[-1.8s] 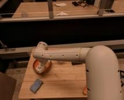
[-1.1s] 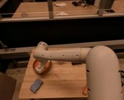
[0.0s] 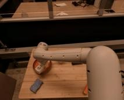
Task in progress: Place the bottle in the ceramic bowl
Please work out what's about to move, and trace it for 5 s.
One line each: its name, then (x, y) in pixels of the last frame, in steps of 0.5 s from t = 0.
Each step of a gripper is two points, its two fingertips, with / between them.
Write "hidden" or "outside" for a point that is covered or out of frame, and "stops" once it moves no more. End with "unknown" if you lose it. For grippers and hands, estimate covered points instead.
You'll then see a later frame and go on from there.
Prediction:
robot's right gripper: (45, 67)/(39, 62) (45, 67)/(39, 62) (44, 66)/(40, 63) (44, 66)/(39, 63) (43, 66)/(40, 63) (43, 65)/(40, 63) (42, 65)/(40, 63) (42, 65)/(40, 64) (42, 65)/(40, 63) (43, 65)/(40, 63) (44, 66)/(39, 62)

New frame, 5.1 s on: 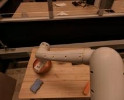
robot's right gripper: (44, 66)/(39, 62) (44, 66)/(38, 61) (45, 66)/(39, 61) (47, 66)/(37, 59) (45, 65)/(39, 60) stops

